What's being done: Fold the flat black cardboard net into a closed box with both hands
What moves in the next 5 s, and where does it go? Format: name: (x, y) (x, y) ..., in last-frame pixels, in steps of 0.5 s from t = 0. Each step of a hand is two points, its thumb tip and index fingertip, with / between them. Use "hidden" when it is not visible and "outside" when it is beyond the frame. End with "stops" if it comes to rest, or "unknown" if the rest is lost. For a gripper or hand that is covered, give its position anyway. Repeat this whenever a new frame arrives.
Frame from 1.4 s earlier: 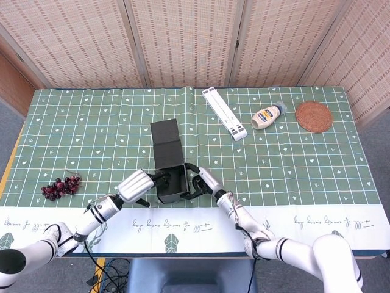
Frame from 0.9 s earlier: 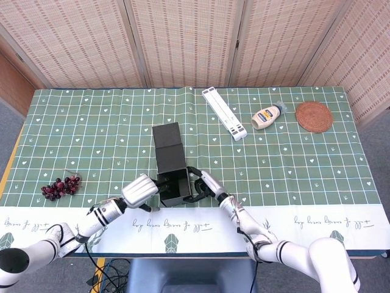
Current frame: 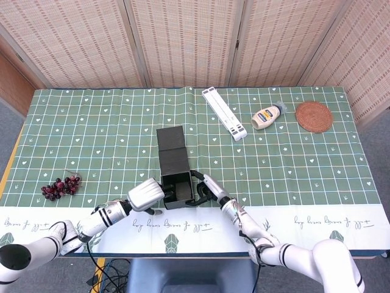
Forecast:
black cardboard box: (174, 168) (174, 168) (174, 168) (173, 168) (174, 168) (175, 168) (174, 165) (171, 157) stops
left hand: (161, 212)/(174, 186) (162, 211)/(172, 189) (163, 212)/(173, 190) (163, 212)/(173, 190) (162, 213)/(174, 189) (159, 212)/(174, 185) (155, 210)/(173, 176) (152, 209)/(164, 164) (150, 208)/(154, 164) (150, 202)/(150, 162) (150, 198)/(150, 161)
right hand: (186, 203)/(190, 172) (185, 203)/(190, 172) (185, 203)/(190, 172) (185, 203)/(190, 172) (185, 203)/(190, 172) (185, 202)/(190, 171) (184, 199)/(189, 167) (182, 192)/(185, 157) (185, 196)/(187, 157) (191, 189)/(193, 146) (198, 178)/(203, 132)

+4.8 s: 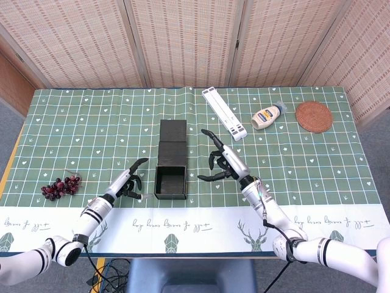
black cardboard box: (172, 161) (172, 160) (172, 159) (172, 159) (181, 166) (186, 177) (177, 189) (171, 185) (165, 186) (164, 182) (164, 177)
left hand: (149, 196)/(148, 159) (151, 200)/(154, 164) (163, 198)/(157, 164) (163, 196)/(157, 165) (165, 208)/(163, 172) (167, 211)/(168, 175) (160, 199)/(162, 167) (157, 195)/(155, 161) (149, 199)/(148, 158) (143, 203)/(140, 161) (136, 204)/(135, 162)
right hand: (197, 176)/(202, 130) (200, 180)/(204, 134) (204, 181)/(209, 137) (205, 177)/(212, 137) (194, 171)/(201, 135) (184, 172)/(187, 140) (170, 189)/(163, 146) (174, 190)/(160, 150) (177, 193)/(158, 157) (181, 192)/(161, 163) (180, 191)/(166, 165)

